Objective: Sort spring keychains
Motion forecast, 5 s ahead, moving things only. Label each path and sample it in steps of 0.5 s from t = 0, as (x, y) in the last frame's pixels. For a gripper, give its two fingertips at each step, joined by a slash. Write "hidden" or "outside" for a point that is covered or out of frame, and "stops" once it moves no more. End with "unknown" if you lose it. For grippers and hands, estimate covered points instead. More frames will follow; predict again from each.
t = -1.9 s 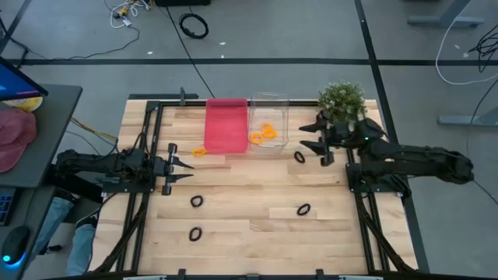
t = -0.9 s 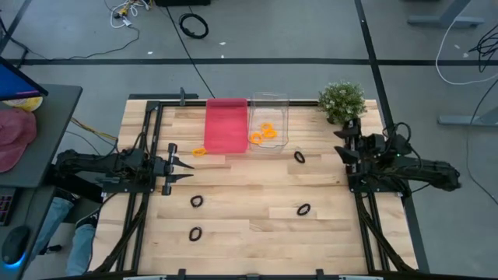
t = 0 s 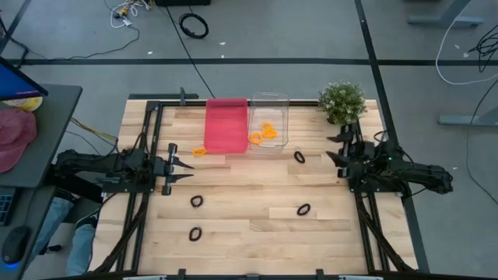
robot's left gripper: (195, 169)/(194, 175) (195, 169)/(194, 175) (194, 168)/(193, 174) (193, 167)/(193, 173) (186, 156)/(186, 162) (181, 136)/(182, 142) (191, 144)/(192, 149) (193, 145)/(195, 151) (188, 145)/(195, 153) (193, 149)/(199, 157) (193, 151)/(198, 158)
robot's right gripper: (325, 152)/(325, 139) (311, 157)/(313, 145) stops

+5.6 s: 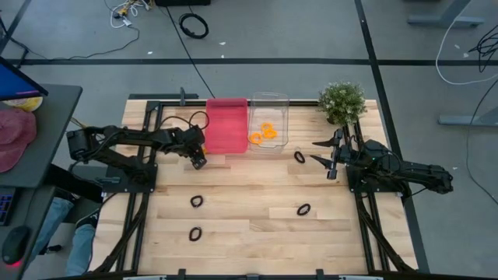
orange spring keychain: (199, 152) hidden hidden (204, 135) (225, 133) (248, 126) (256, 126) (259, 134) (262, 139) stops
robot's left gripper: (195, 149)/(200, 157) (196, 156)/(196, 157) (189, 153)/(190, 154) (188, 143)/(189, 143) (226, 138)/(227, 139) (245, 129)/(246, 130) (261, 123)/(261, 124) (260, 120)/(262, 127) (249, 135)/(253, 146) (224, 162)/(226, 173) (201, 173)/(204, 184)

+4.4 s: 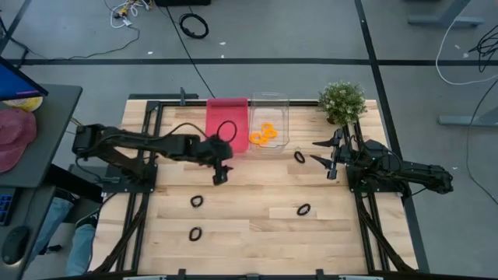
black spring keychain: (197, 201) (197, 201) hidden hidden hidden hidden (219, 163) (216, 150) hidden hidden hidden
robot's left gripper: (229, 157)/(231, 168) (204, 170)/(207, 181) (195, 183)/(200, 193) (191, 189)/(197, 198) (191, 191)/(196, 200) (202, 196)/(202, 196) (219, 159)/(219, 159) (216, 142)/(216, 143) (213, 135)/(214, 136) (228, 133)/(229, 133) (238, 123)/(238, 124)

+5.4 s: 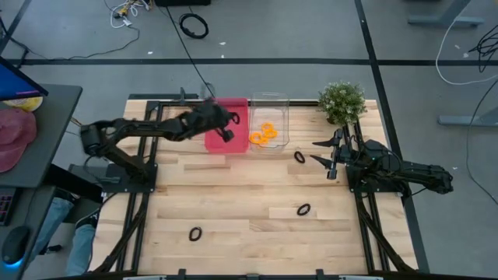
black spring keychain: (235, 118) (225, 116) (226, 117) (227, 119) (227, 119) (223, 113) (232, 131) stops
robot's left gripper: (234, 115)/(234, 115) (224, 112)/(224, 113) (224, 112)/(225, 113) (220, 103)/(228, 118) (218, 102)/(227, 117) (221, 109)/(222, 111) (217, 103)/(225, 116) (218, 104)/(226, 118) (229, 131)/(234, 146) (231, 179)/(229, 197) (211, 225)/(203, 243)

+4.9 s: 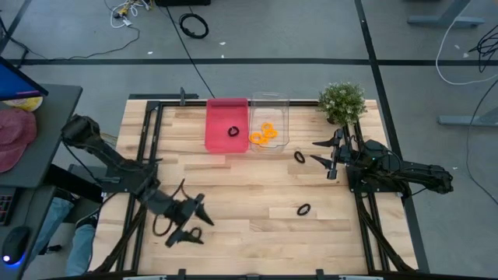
black spring keychain: (195, 234) (195, 234) hidden hidden hidden (225, 211) (232, 192) (230, 162) (221, 131) (213, 114) (211, 109)
robot's left gripper: (214, 224)/(204, 242) (205, 226)/(202, 244) (193, 219)/(196, 236) (190, 213)/(197, 227) (207, 228)/(207, 229) (224, 205)/(224, 205) (231, 188)/(232, 188) (228, 158)/(228, 158) (220, 128)/(220, 128) (211, 111)/(211, 111) (209, 107)/(209, 108)

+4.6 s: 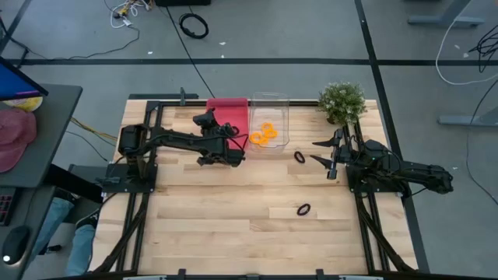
black spring keychain: (212, 110) (211, 109) (210, 108) (213, 110) hidden hidden hidden (241, 137) stops
robot's left gripper: (210, 109)/(210, 110) (208, 106)/(208, 107) (205, 101)/(209, 107) (205, 100)/(212, 109) (234, 118)/(239, 131) (239, 121)/(244, 134) (245, 127)/(248, 141) (239, 132)/(240, 147) (215, 141)/(215, 158) (208, 156)/(206, 173) (205, 165)/(201, 182)

